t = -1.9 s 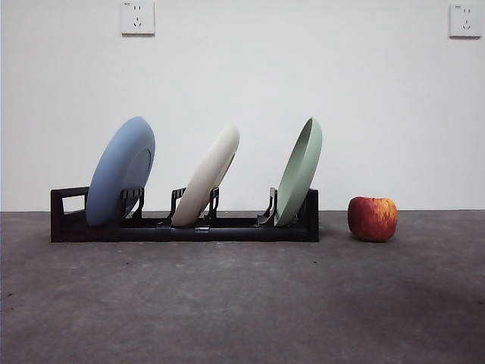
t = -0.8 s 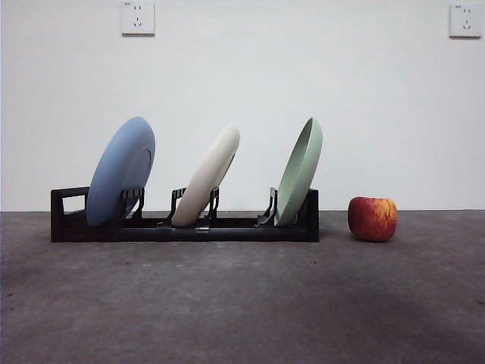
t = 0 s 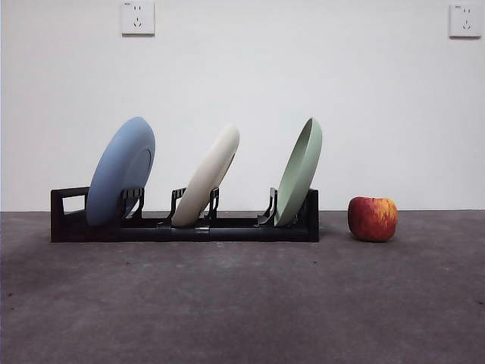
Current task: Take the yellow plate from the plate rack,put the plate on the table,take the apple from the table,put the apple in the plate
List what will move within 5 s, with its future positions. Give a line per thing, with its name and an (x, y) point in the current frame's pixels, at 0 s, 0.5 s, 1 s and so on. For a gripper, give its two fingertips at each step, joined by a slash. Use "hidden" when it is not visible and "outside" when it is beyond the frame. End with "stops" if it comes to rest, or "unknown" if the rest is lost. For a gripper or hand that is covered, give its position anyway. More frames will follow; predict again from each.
pale yellow plate: (206, 175) (206, 175) (206, 175) (206, 175) (206, 175) (206, 175) (206, 175) (207, 173) (210, 124) (185, 58) (210, 139)
left gripper: outside outside outside outside (187, 71)/(230, 49) (201, 127)/(240, 120) (221, 143)/(234, 138) (231, 149)/(232, 145) (230, 93)/(232, 89) (204, 17)/(205, 14) (232, 132)/(231, 120)

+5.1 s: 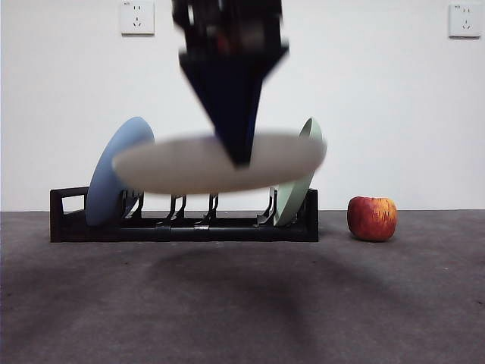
pale yellow plate: (220, 163) (179, 269) (191, 282) (195, 287) stops
red apple: (372, 219) (372, 219) (372, 219) (372, 219) (372, 219) (372, 219) (375, 218) (378, 205) (337, 62) (235, 130) (215, 241)
left gripper: (242, 166)/(240, 152) (197, 296)/(195, 275) (224, 320)/(222, 300) (282, 196)/(249, 177) outside outside outside outside outside outside outside
right gripper: outside outside outside outside (386, 83)/(446, 108) (352, 168)/(406, 185) (351, 201)/(402, 211) (352, 201)/(401, 202) (309, 50)/(366, 65) (200, 113)/(271, 129) (176, 230)/(250, 224)

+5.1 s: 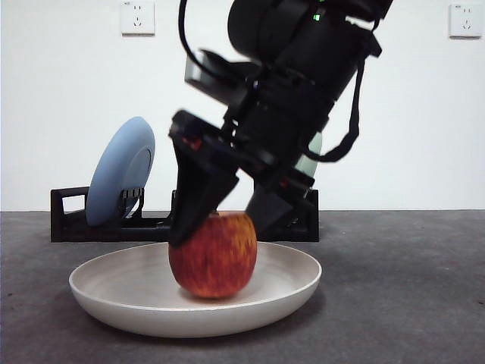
right gripper: (173, 244)/(247, 236) (174, 248)/(250, 241) (158, 195)/(239, 213) (231, 43)/(312, 101) outside outside outside outside outside outside outside

